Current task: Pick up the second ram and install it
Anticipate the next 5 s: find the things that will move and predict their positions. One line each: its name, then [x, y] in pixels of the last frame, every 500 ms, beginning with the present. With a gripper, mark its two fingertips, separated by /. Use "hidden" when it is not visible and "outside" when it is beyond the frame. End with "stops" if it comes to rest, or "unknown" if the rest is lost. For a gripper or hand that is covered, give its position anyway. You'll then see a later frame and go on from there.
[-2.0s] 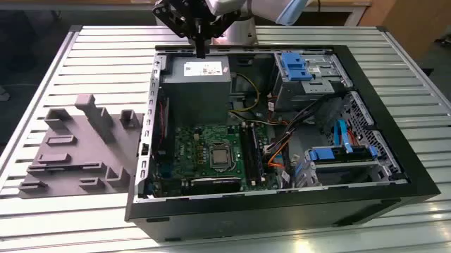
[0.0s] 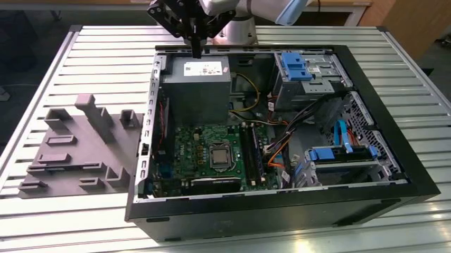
gripper: [198, 59]/[198, 59] [196, 59]/[195, 59] [193, 59]/[193, 59] [191, 59]/[191, 59] [189, 59]/[188, 59] [187, 59]/[187, 59] [185, 59]/[185, 59] [184, 59]/[184, 59] [183, 59]/[182, 59] stops

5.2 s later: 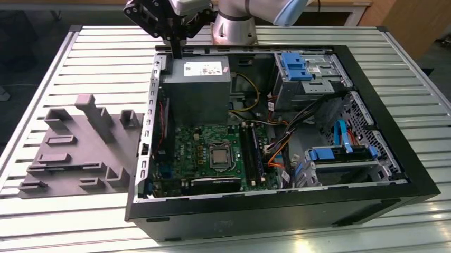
gripper: [179, 59]/[179, 59] [178, 59]/[177, 59] [176, 59]/[176, 59] [175, 59]/[175, 59] [174, 59]/[174, 59] [173, 59]/[173, 59] [172, 59]/[171, 59] [170, 59]/[170, 59] [169, 59]/[168, 59] [167, 59]/[166, 59] [165, 60]/[164, 60]

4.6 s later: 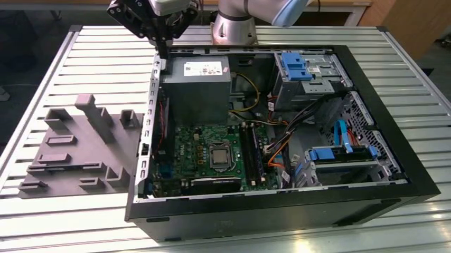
gripper: [166, 60]/[166, 60] [164, 60]/[164, 60] [162, 60]/[162, 60] [160, 60]/[159, 60] [157, 60]/[157, 60] [155, 60]/[154, 60] [152, 60]/[152, 60] [150, 60]/[150, 60] [148, 60]/[147, 60] [145, 60]/[145, 60] [143, 60]/[142, 60]

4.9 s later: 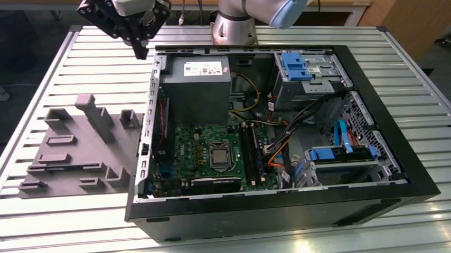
gripper: [143, 60]/[143, 60] [141, 60]/[141, 60] [138, 60]/[138, 60] [136, 60]/[136, 60] [134, 60]/[134, 60] [132, 60]/[132, 60] [131, 60]/[131, 60] [130, 61]/[129, 61] [129, 61]/[128, 61] stops

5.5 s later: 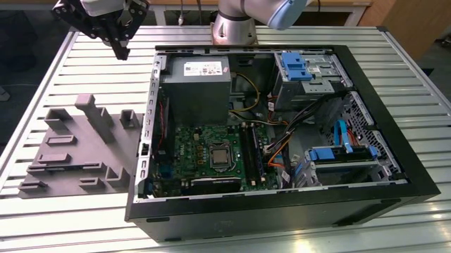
gripper: [124, 61]/[124, 61] [123, 61]/[122, 61] [121, 61]/[120, 61] [119, 61]/[118, 61] [117, 61]/[117, 61] [115, 61]/[114, 61] [113, 61]/[112, 61] [110, 61]/[110, 61] [108, 61]/[108, 61] [105, 61]/[105, 61] [103, 61]/[102, 61]

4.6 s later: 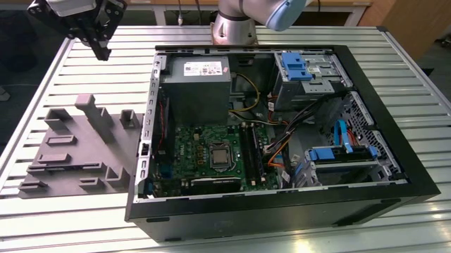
gripper: [105, 61]/[105, 61] [102, 61]/[102, 61] [99, 62]/[99, 62] [97, 62]/[97, 62] [95, 62]/[94, 62] [92, 62]/[92, 62] [90, 62]/[90, 62] [88, 62]/[88, 62] [87, 63]/[86, 63] stops

